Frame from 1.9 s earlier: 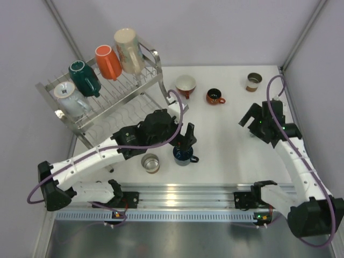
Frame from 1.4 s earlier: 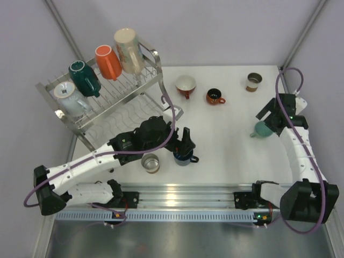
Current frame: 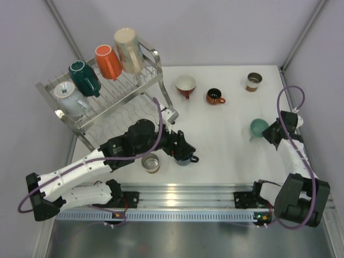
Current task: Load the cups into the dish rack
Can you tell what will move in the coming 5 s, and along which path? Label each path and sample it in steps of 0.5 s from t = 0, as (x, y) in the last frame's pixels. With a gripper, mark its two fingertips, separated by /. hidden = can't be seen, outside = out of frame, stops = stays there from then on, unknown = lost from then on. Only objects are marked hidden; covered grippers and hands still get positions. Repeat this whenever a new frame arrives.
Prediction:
light green cup: (259, 128) (246, 114) (241, 108) (242, 109) (242, 110) (243, 113) (240, 116) (217, 117) (193, 118) (171, 118) (160, 114)
robot's left gripper: (183, 139)/(195, 149) (192, 139)/(203, 147) (214, 129)/(222, 136) (232, 125)/(238, 133) (236, 125)/(241, 132) (240, 125)/(244, 129) (241, 131)/(242, 131) (223, 135)/(224, 136) (192, 135)/(194, 136) (168, 131)/(169, 131) (156, 129)/(157, 129)
robot's right gripper: (265, 135)/(265, 135) (246, 118)/(246, 118) (245, 106)/(245, 107) (242, 111)/(242, 111) (242, 112)/(242, 112) (241, 114)/(241, 114) (242, 116)/(240, 116) (238, 124)/(236, 124) (237, 121)/(241, 124) (236, 123)/(241, 126) (235, 125)/(241, 127)

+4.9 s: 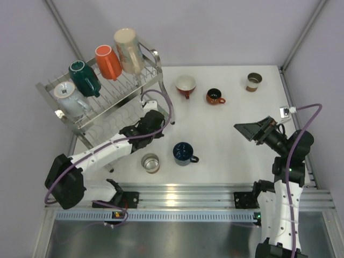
light green cup: (160, 114) hidden hidden hidden hidden hidden hidden hidden hidden hidden (139, 104)
robot's left gripper: (157, 129)/(159, 129) (151, 130)/(153, 130) (146, 127)/(148, 127) (144, 124)/(145, 123) (142, 119)/(144, 119) (140, 116)/(143, 116) (138, 116)/(142, 115) (138, 118)/(143, 117) (138, 120)/(143, 119) (138, 120)/(144, 120) (139, 124)/(145, 123)

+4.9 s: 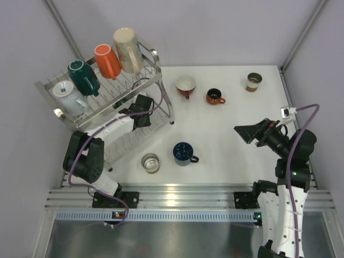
robot's left gripper: (139, 123)/(145, 123) (142, 124)/(146, 124) (144, 126)/(144, 126) (145, 125)/(145, 125) (145, 117)/(145, 117) (145, 117)/(145, 117) (145, 121)/(145, 121) (143, 120)/(143, 120) (138, 121)/(138, 121) (138, 118)/(138, 118) (140, 114)/(140, 114)

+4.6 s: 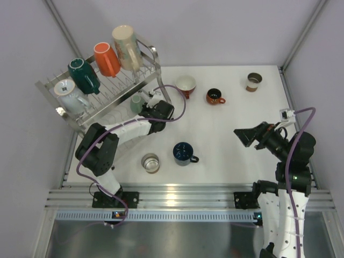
robot's left gripper: (138, 117)/(138, 117) (140, 114)/(140, 114) (143, 116)/(143, 116) (158, 113)/(158, 113) (175, 101)/(175, 101) (187, 113)/(187, 113) (180, 109)/(198, 118) (157, 115)/(175, 126) (153, 118)/(170, 128) (152, 119)/(168, 130) (154, 122)/(168, 132)
robot's right gripper: (235, 130)/(247, 129) (235, 129)/(248, 128) (236, 129)/(248, 128) (236, 128)/(248, 128) (237, 125)/(250, 127) (240, 116)/(252, 122) (240, 99)/(253, 105) (247, 79)/(257, 85) (202, 80)/(213, 81) (192, 86)/(203, 87) (191, 87)/(193, 87)

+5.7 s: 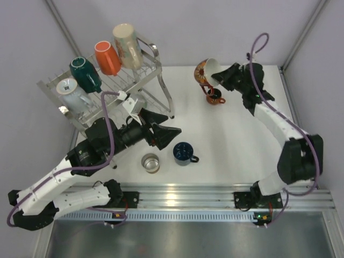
red flower-patterned cup: (207, 74) (217, 92) (232, 102) (230, 107) (224, 112) (206, 115) (176, 114) (160, 113) (155, 113) (152, 111) (151, 109)
robot's left gripper: (168, 117)/(181, 129) (201, 117)/(210, 129) (216, 118)/(225, 130) (230, 124)/(235, 133) (231, 131)/(233, 134) (203, 128)/(205, 130) (167, 131)/(171, 132) (154, 130)/(158, 130) (155, 133)/(158, 133) (152, 127)/(155, 127) (151, 126)/(154, 125)
robot's right gripper: (211, 77)/(212, 77) (215, 91)/(215, 91) (225, 96)/(225, 96) (225, 101)/(224, 101) (225, 106)/(224, 106) (228, 108)/(228, 112) (237, 107)/(240, 112) (242, 108)/(247, 112) (247, 109)/(255, 113) (250, 110)/(258, 114) (251, 112)/(260, 115)

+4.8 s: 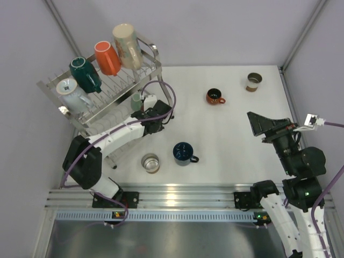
robot's right gripper: (250, 111)/(259, 115) (251, 112)/(260, 115) (251, 112)/(260, 115) (251, 112)/(261, 115) (251, 112)/(261, 115) (249, 112)/(259, 115) (248, 112)/(258, 115) (248, 112)/(258, 115) (246, 112)/(256, 115) (243, 112)/(253, 115) (243, 112)/(253, 115)

